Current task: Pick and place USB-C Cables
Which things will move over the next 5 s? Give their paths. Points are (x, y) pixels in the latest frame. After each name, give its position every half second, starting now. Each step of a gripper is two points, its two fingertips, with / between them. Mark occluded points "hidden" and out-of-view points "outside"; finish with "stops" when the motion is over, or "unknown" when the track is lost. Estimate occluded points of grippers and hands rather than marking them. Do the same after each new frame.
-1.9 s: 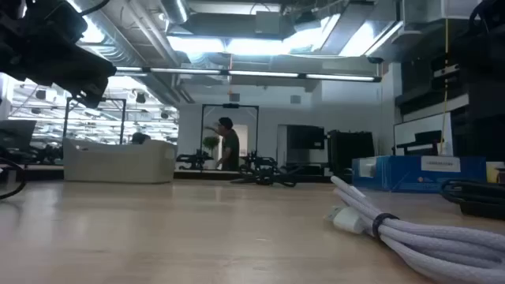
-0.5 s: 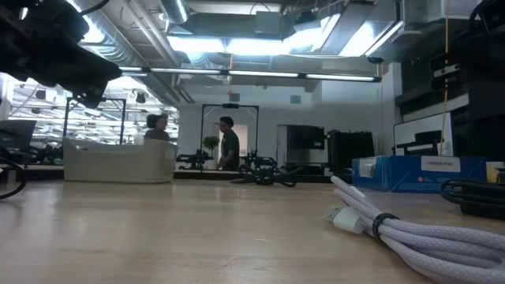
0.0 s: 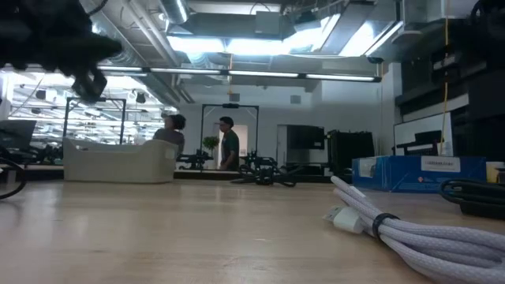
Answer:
robot's left gripper: (122, 46)/(120, 43) outside outside outside outside outside outside outside outside (189, 1)/outside (189, 1)/outside
robot's right gripper: (458, 17)/(450, 22) outside outside (354, 10)/(354, 13) (304, 38)/(305, 40) (278, 98)/(280, 99) (278, 123)/(280, 125) (273, 120)/(275, 121) (269, 117)/(271, 118) (269, 136)/(271, 136) (265, 132)/(266, 134)

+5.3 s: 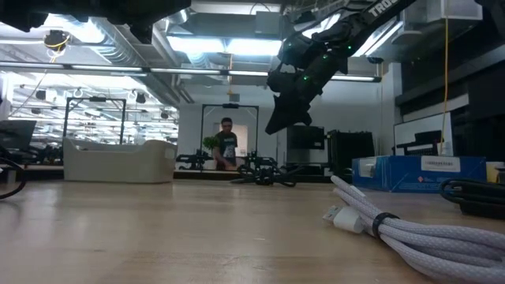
white braided USB cable with black strap: (422, 239) (422, 239) (422, 239) (422, 239) (422, 239) (422, 239) (422, 239) (422, 239) (421, 239) (419, 239) (392, 234)
robot's right gripper: (265, 133)/(267, 134) (276, 141)/(277, 142) (280, 144)/(281, 145) (277, 145)/(278, 145) (277, 144)/(278, 146) (299, 145)/(298, 147) (322, 134)/(316, 138) (388, 124)/(342, 129) (387, 166)/(330, 164) (373, 199)/(319, 191) (360, 208)/(338, 205)

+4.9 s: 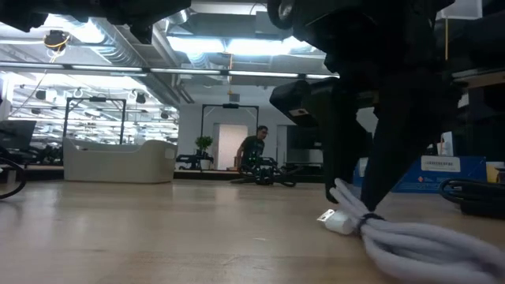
white braided USB cable with black strap: (412, 241) (312, 208) (284, 114) (259, 33) (220, 47) (181, 60) (161, 78) (144, 96) (143, 100) (137, 114) hidden
robot's left gripper: (189, 1)/outside (189, 2)/outside (189, 2)/outside (189, 2)/outside (189, 2)/(188, 1) (189, 3)/(188, 1) (159, 51)/(157, 49) (99, 10)/(95, 6) (83, 44)/(79, 42) (76, 40)/(72, 37) (82, 38)/(79, 35)
robot's right gripper: (365, 209)/(334, 204) (330, 204)/(329, 204) (324, 122)/(323, 122) (292, 51)/(292, 51) (248, 71)/(248, 71) (201, 81)/(202, 82) (173, 99)/(174, 100) (163, 110)/(163, 110) (162, 118)/(162, 118) (158, 126)/(160, 127) (150, 113)/(156, 117)

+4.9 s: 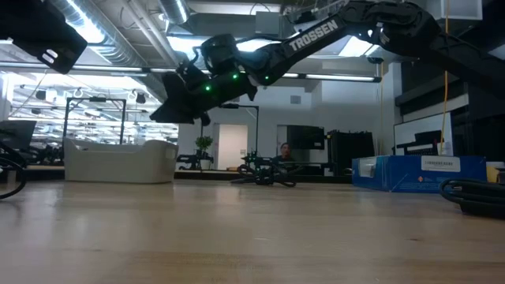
white coiled USB cable: hidden hidden hidden hidden hidden hidden hidden hidden hidden (431, 39) (320, 53)
robot's left gripper: (80, 41)/(77, 38) (87, 15)/(83, 11) (116, 29)/(113, 26) (127, 35)/(125, 32) (127, 34)/(125, 31) (127, 34)/(125, 31) (127, 34)/(125, 31) (127, 34)/(125, 31) (127, 34)/(125, 31) (112, 28)/(110, 24) (80, 25)/(76, 21)
robot's right gripper: (151, 117)/(156, 120) (183, 101)/(188, 106) (292, 111)/(295, 116) (467, 84)/(461, 89) outside outside outside outside outside (421, 33)/(423, 35) (309, 71)/(310, 71)

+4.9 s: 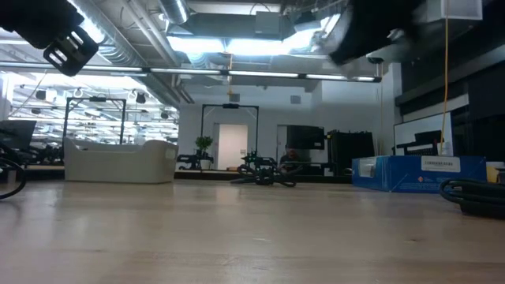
white coiled USB cable: (339, 52) (243, 56) (173, 78) (141, 110) hidden hidden hidden hidden hidden hidden hidden
robot's left gripper: (80, 23)/(76, 18) (71, 24)/(66, 19) (70, 24)/(66, 19) (65, 22)/(60, 17) (65, 22)/(60, 17) (81, 28)/(77, 23) (82, 28)/(77, 23) (82, 28)/(78, 23) (82, 28)/(78, 23) (87, 30)/(83, 25) (88, 30)/(84, 26)
robot's right gripper: (333, 65)/(334, 66) (228, 49)/(229, 50) (168, 83)/(169, 84) (136, 110)/(143, 115) (146, 96)/(159, 105) (256, 99)/(265, 104) (257, 94)/(269, 106) (35, 50)/(84, 86) (37, 126)/(85, 138) (34, 114)/(83, 127) (17, 142)/(69, 152)

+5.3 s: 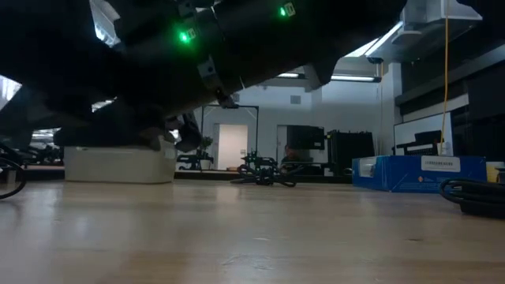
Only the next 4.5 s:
black coiled USB cable: (8, 177) (8, 177) (8, 177) hidden hidden hidden hidden hidden hidden (145, 183)
robot's left gripper: (88, 30)/(84, 26) (88, 30)/(84, 26) (88, 30)/(84, 26) (88, 28)/(84, 24) (88, 28)/(84, 24) (88, 28)/(84, 24) (63, 35)/(58, 30) outside outside (69, 181)/(69, 181)
robot's right gripper: outside/(56, 141) outside/(38, 146) outside/(9, 177) outside outside outside outside outside (156, 101)/(156, 101) (192, 95)/(192, 95)

